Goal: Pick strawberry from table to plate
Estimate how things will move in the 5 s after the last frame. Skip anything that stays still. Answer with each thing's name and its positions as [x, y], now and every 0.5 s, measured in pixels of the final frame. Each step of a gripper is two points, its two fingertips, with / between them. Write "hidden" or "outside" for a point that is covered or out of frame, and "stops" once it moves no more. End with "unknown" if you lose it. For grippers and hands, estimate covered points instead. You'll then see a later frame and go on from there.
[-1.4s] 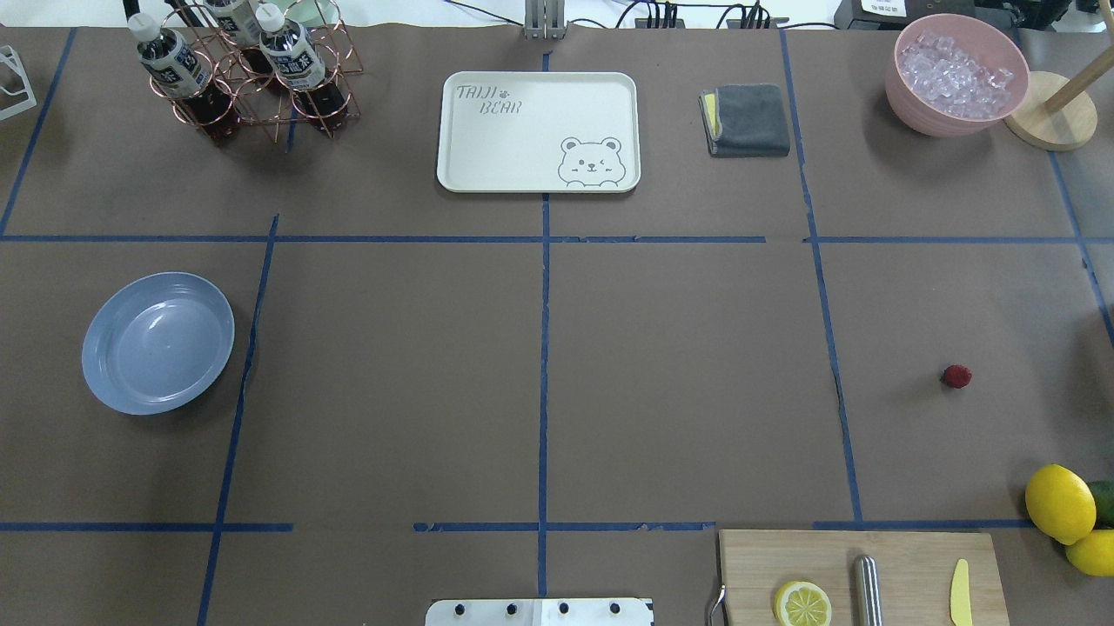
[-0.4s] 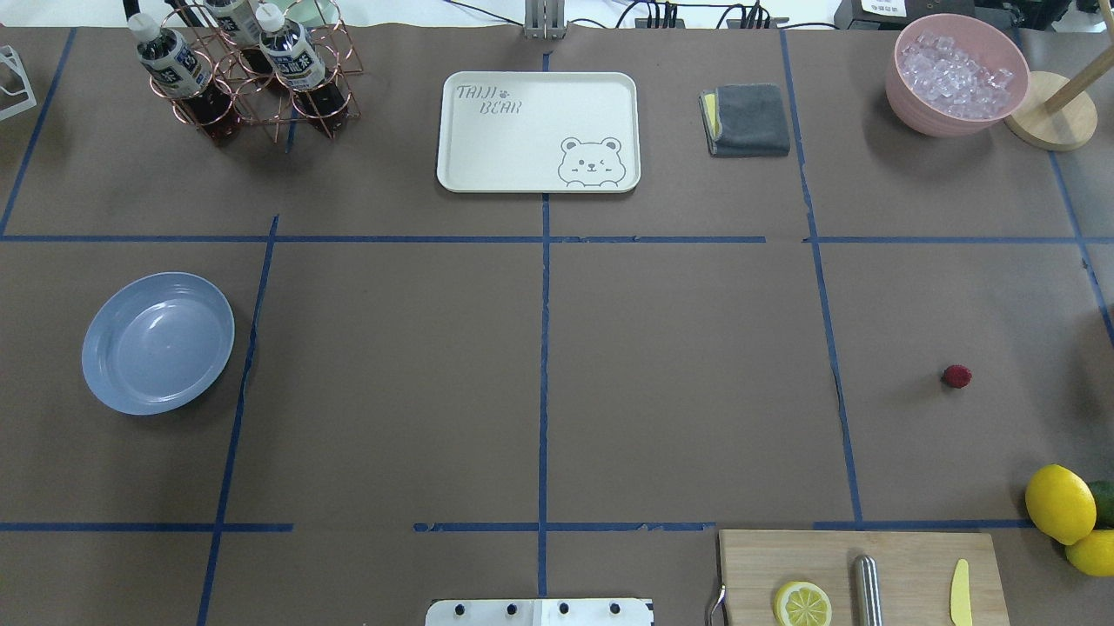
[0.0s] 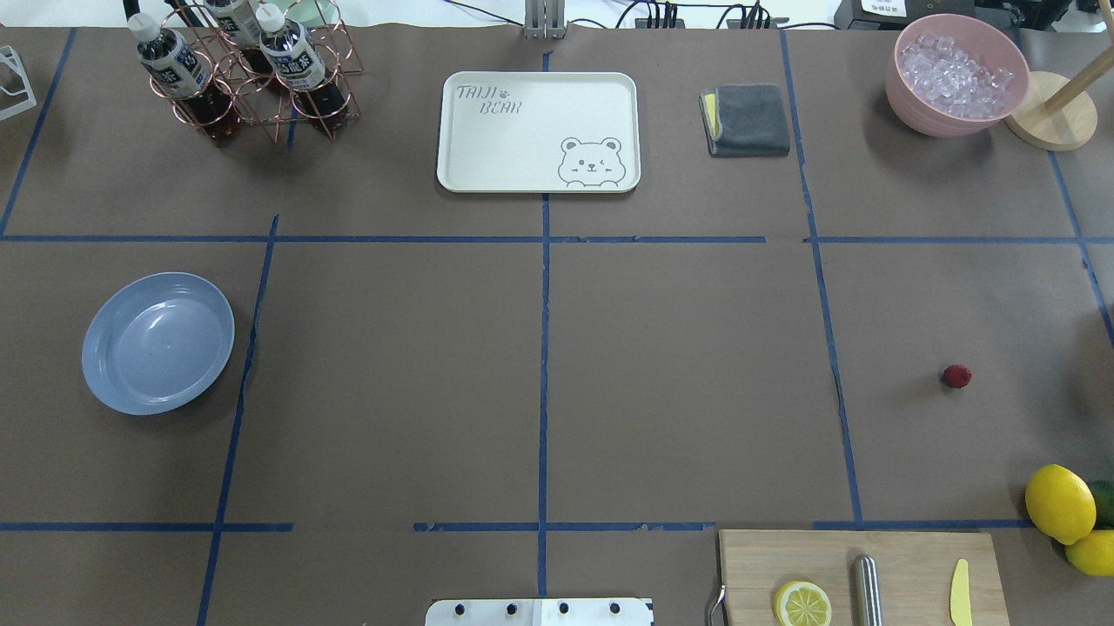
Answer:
light blue plate: [158, 343] [158, 343] [158, 343] [158, 343] [158, 343] [171, 343] [279, 342] [411, 340] [524, 345] [542, 368] [548, 367]
robot's left gripper: outside outside outside/[13, 268] [47, 302]/[92, 313] [76, 333]/[110, 341] [107, 341]/[110, 342] [164, 321]/[167, 322] [329, 280]/[332, 280] [457, 346]/[460, 346] [470, 363]/[474, 363] [478, 361]/[483, 362]

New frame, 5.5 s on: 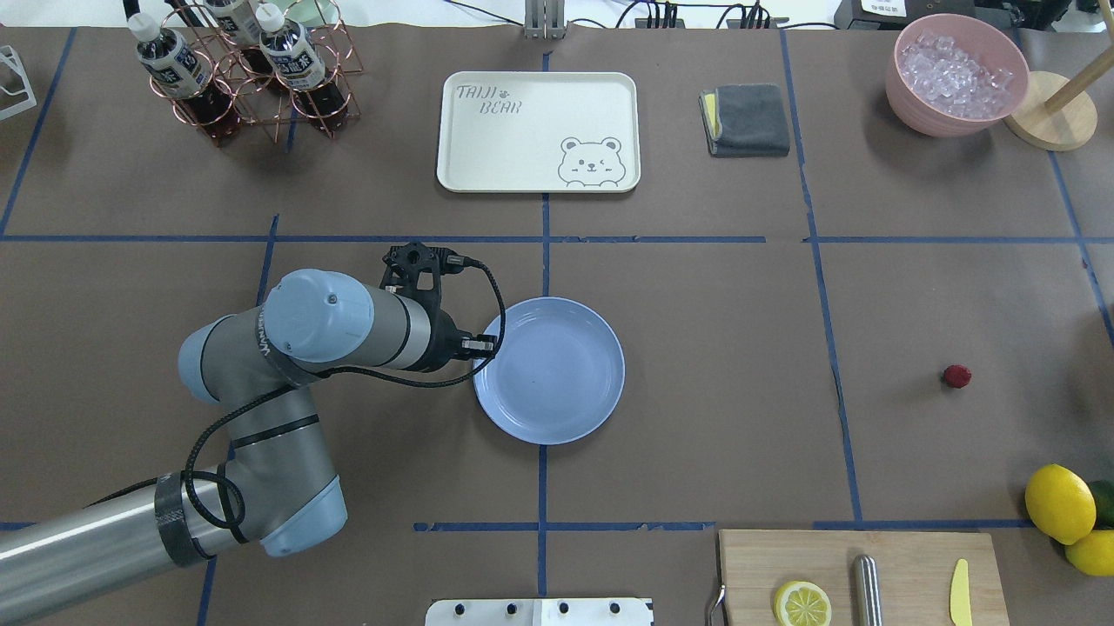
robot's left gripper: [470, 360]/[487, 362] [380, 294]/[440, 306] [133, 141]/[201, 173] outside outside outside outside stops
robot's right gripper: outside outside [1076, 201]/outside [1073, 222]/outside [1046, 241]/[1099, 221] [989, 277]/[1049, 263] [940, 333]/[1000, 321] [929, 365]/[984, 352] [931, 375]/[979, 363] [936, 374]/[974, 364] [917, 359]/[938, 354]

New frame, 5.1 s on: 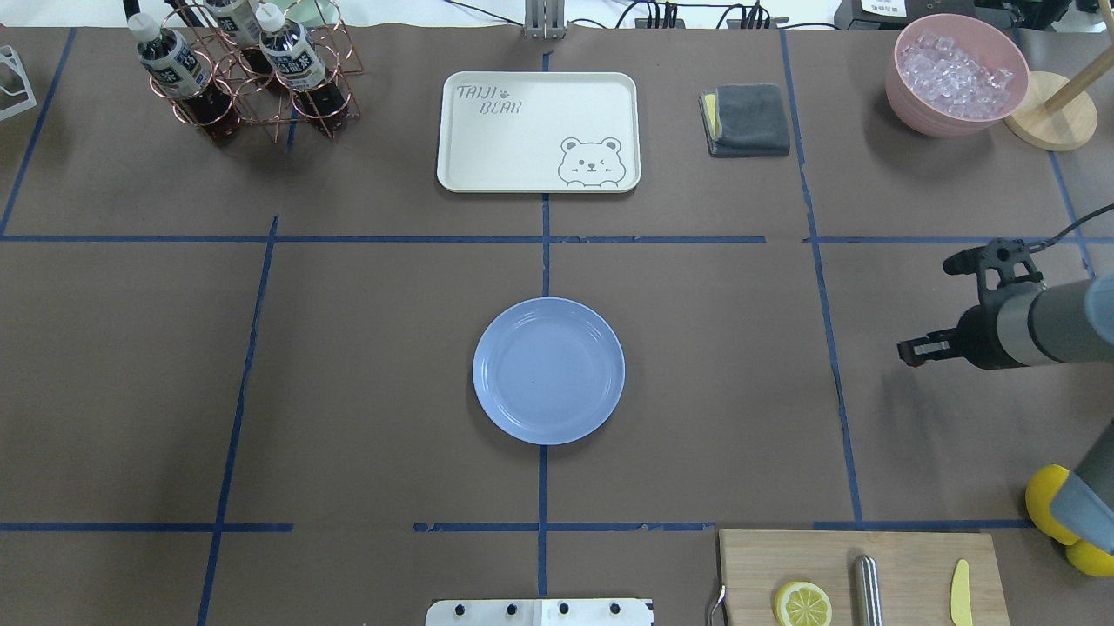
red strawberry: hidden [682, 311] [614, 319] hidden hidden hidden hidden [548, 372] stops
robot's right gripper: [899, 350]/[920, 346] [739, 302]/[762, 301] [591, 307]/[615, 308] [535, 339]/[558, 341] [534, 355]/[556, 357] [539, 359]/[561, 360] [536, 367]/[560, 368] [514, 352]/[570, 354] [586, 255]/[654, 253] [853, 165]/[917, 142] outside

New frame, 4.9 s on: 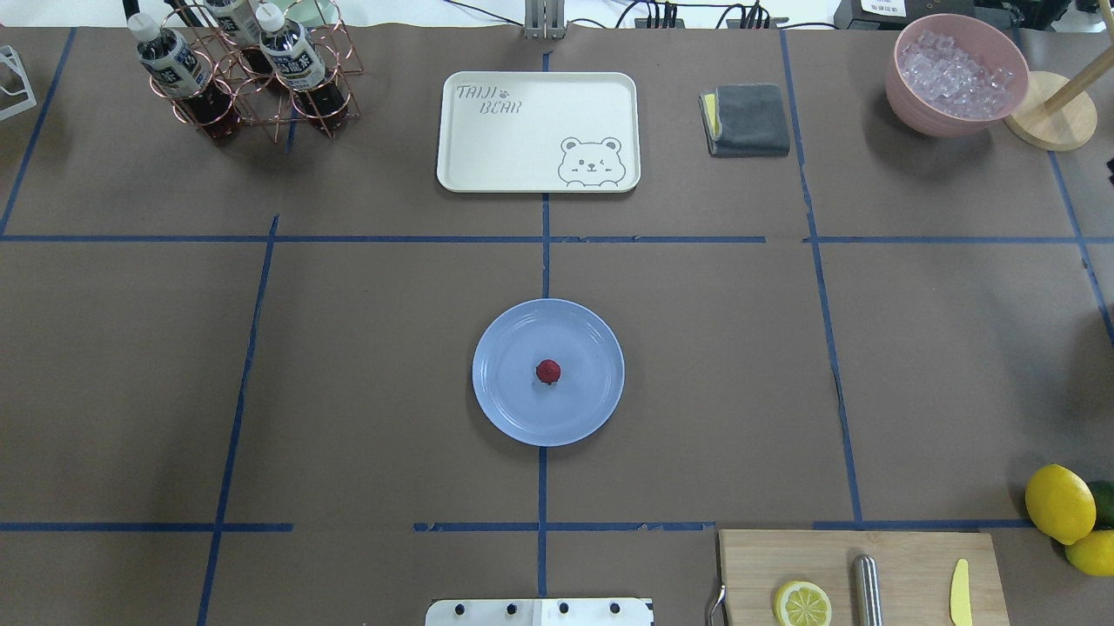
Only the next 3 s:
robot's right gripper: [1111, 185]/outside outside outside stops

